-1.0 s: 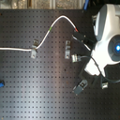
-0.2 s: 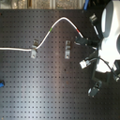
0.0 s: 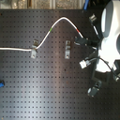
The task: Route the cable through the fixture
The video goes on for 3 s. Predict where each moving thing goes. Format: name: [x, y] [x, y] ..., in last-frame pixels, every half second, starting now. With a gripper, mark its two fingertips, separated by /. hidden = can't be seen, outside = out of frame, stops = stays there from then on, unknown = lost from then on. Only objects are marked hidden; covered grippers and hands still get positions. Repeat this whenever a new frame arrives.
white cable: [51, 30] [49, 30] stops
robot's right gripper: [97, 51]/[97, 49] [93, 51]/[94, 50] [91, 50]/[92, 49] [90, 49]/[91, 49] [90, 49]/[91, 48] [94, 46]/[95, 46] [95, 43]/[96, 43]

